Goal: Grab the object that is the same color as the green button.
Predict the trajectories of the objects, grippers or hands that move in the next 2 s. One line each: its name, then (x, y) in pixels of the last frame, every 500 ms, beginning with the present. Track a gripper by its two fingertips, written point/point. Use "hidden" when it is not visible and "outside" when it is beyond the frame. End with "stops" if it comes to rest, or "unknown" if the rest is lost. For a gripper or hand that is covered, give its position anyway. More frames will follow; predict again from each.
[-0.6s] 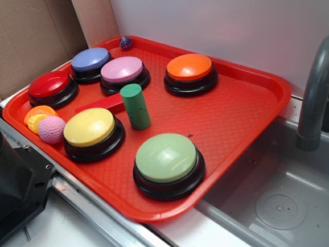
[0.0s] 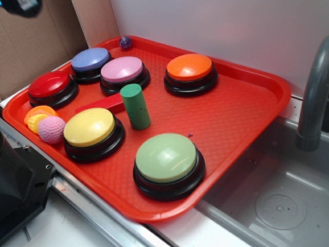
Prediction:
robot's right gripper: (5, 1)/(30, 8) (70, 49)/(96, 59) (114, 81)/(141, 94) (122, 100)/(147, 114) (123, 106)/(142, 116)

